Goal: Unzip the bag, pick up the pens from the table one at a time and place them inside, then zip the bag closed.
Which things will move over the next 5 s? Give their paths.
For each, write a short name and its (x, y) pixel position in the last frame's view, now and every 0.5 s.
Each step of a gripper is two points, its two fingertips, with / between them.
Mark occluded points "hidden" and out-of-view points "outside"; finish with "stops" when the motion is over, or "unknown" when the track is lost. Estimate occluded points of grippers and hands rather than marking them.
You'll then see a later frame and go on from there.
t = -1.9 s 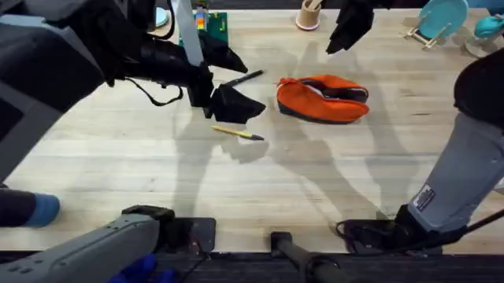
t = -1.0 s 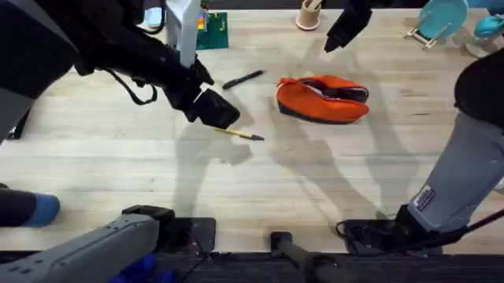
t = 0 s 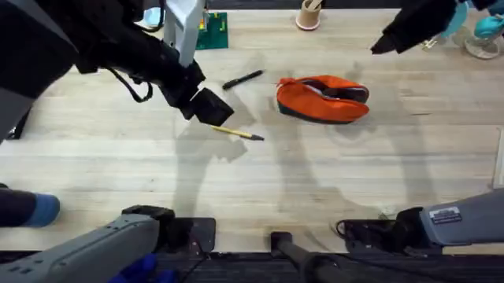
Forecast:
yellow pen: (238, 133) (238, 133) (238, 133) (238, 133) (238, 133) (238, 133) (238, 133) (238, 134) (238, 136) (245, 122) (254, 104)
robot's left gripper: (206, 79)/(229, 109) (221, 84)/(230, 124) (229, 97)/(229, 132) (230, 108)/(228, 139) (234, 107)/(232, 137) (233, 119)/(230, 148) (233, 120)/(230, 147) (232, 128)/(231, 140) (231, 136)/(231, 136) (229, 136)/(229, 136) (235, 105)/(235, 105)

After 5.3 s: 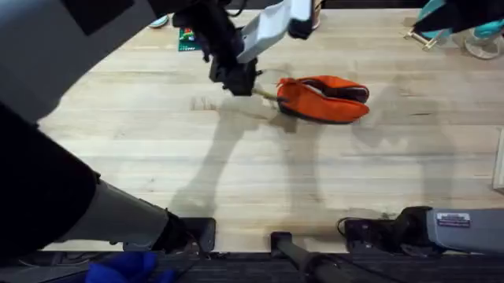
yellow pen: (260, 93) (302, 79) (338, 72) (353, 78) (351, 85) (342, 92) (335, 97) (332, 99) stops
robot's left gripper: (253, 90)/(253, 90) (291, 73)/(291, 74) (329, 62)/(329, 62) (346, 68)/(346, 68) (340, 83)/(340, 83) (329, 92)/(329, 92) (327, 85)/(327, 101) (326, 76)/(325, 109) (320, 60)/(320, 96) (283, 35)/(289, 72) (258, 27)/(268, 64)
robot's right gripper: (416, 22)/outside (431, 41)/(464, 13) (446, 43)/(485, 12) stops

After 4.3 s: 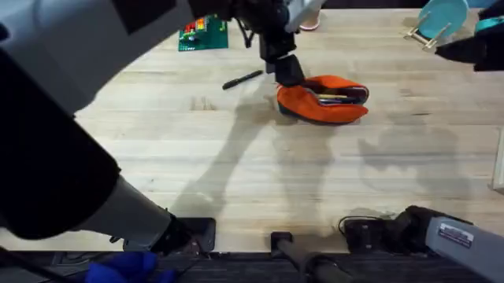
black pen: (243, 79) (243, 79) (243, 79) (243, 79) (243, 79) (243, 80) (243, 81) (243, 83) (243, 65) (264, 49) (301, 56)
robot's left gripper: (302, 34)/(305, 74) (269, 31)/(276, 69) (250, 29)/(262, 61) (251, 49)/(261, 76) (249, 66)/(259, 89) (249, 67)/(258, 90) (255, 79)/(255, 79) (254, 79)/(255, 79) (254, 62)/(254, 62) (274, 45)/(274, 45) (311, 53)/(311, 53)

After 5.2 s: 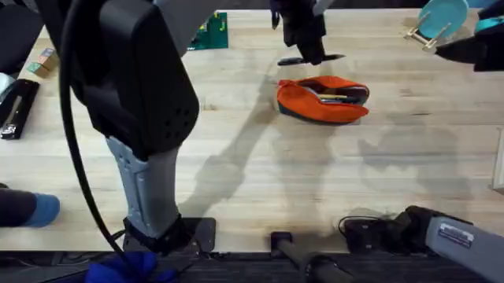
black pen: (311, 59) (338, 72) (339, 77) (331, 89) (329, 98) stops
robot's left gripper: (321, 57)/(321, 57) (349, 68)/(349, 68) (351, 74)/(351, 74) (342, 90)/(342, 90) (338, 98)/(338, 98) (336, 85)/(340, 111) (333, 81)/(338, 106) (302, 44)/(310, 69) (294, 49)/(302, 73) (278, 10)/(294, 41) (250, 41)/(266, 77)

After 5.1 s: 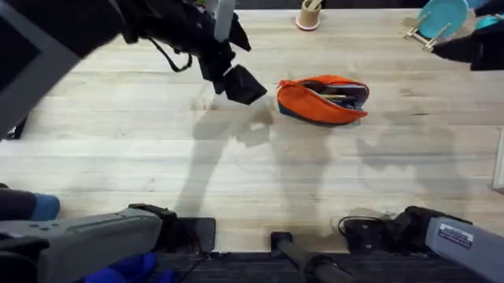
robot's left gripper: (251, 49)/(265, 85) (254, 64)/(264, 96) stops
robot's right gripper: (440, 41)/(479, 8) (440, 41)/(479, 8) (440, 42)/(479, 9) (436, 34)/(467, 2) (389, 39)/(413, 3) (349, 39)/(371, 4) (324, 51)/(340, 23) (301, 49)/(315, 19) (286, 63)/(296, 28) (285, 74)/(295, 43) (284, 84)/(292, 55)

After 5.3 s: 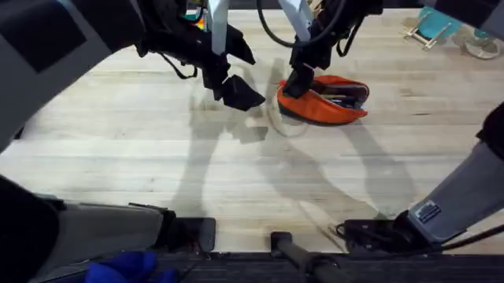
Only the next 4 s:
robot's right gripper: (282, 91)/(290, 63) (281, 96)/(287, 68) (279, 98)/(283, 77) (281, 87)/(281, 84) (281, 85)/(281, 84) (280, 83)/(280, 83) (279, 76)/(279, 76) stops

